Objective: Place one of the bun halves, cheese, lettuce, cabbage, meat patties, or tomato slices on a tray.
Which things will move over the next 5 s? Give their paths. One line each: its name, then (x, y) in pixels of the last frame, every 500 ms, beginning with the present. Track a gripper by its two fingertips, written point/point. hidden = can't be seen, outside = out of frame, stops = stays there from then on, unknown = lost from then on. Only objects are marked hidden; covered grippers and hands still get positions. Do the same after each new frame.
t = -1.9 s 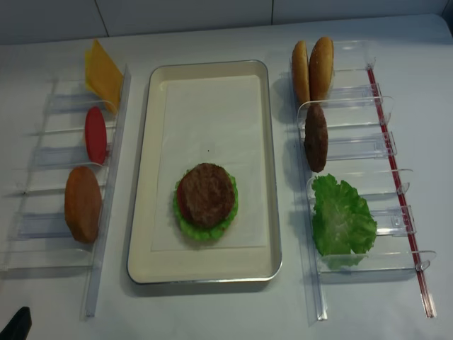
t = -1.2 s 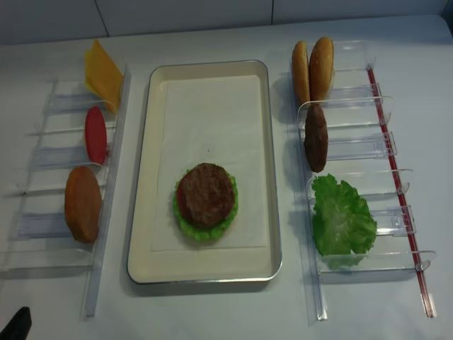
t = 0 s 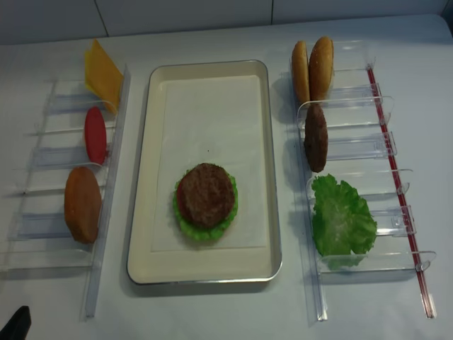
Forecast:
orange cheese slice: (105, 76) (105, 76) (105, 76) (105, 76) (105, 76) (105, 76) (106, 76) (106, 77) (98, 64) (87, 49) (114, 102)
left gripper: (27, 307)/(23, 307) (28, 265)/(27, 213) (68, 92)/(48, 75) (90, 58)/(78, 49) (103, 48)/(91, 42) (110, 55)/(92, 51) (110, 59)/(95, 56) (104, 59)/(98, 57) (93, 44)/(89, 41) (80, 24)/(77, 20) (103, 81)/(100, 78)

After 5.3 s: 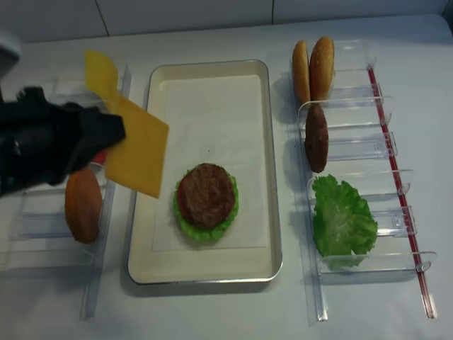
orange cheese slice: (137, 147) (177, 164) (201, 180) (207, 196) (200, 191) (206, 200) (207, 199) (203, 191) stops
left gripper: (124, 130)/(120, 127) (164, 149)/(159, 147) (187, 165)/(183, 163) (194, 181)/(189, 179) (183, 179)/(179, 177) (191, 191)/(186, 189) (191, 189)/(187, 188) (188, 179)/(184, 179) (192, 164)/(179, 160) (193, 141)/(166, 126) (162, 120)/(146, 94)

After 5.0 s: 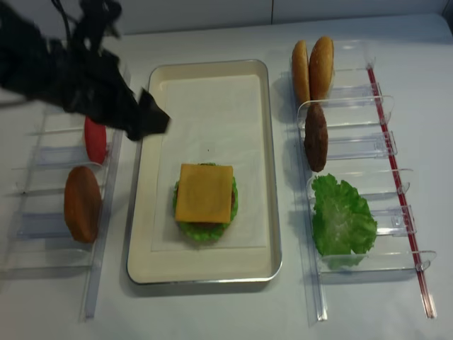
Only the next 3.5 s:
left gripper: (167, 125)/(150, 98) (110, 72)/(104, 46) (59, 45)/(51, 34) (48, 143)/(41, 136) (37, 241)/(32, 238) (27, 318)/(23, 318) (24, 312)/(20, 313) (21, 306)/(17, 307)

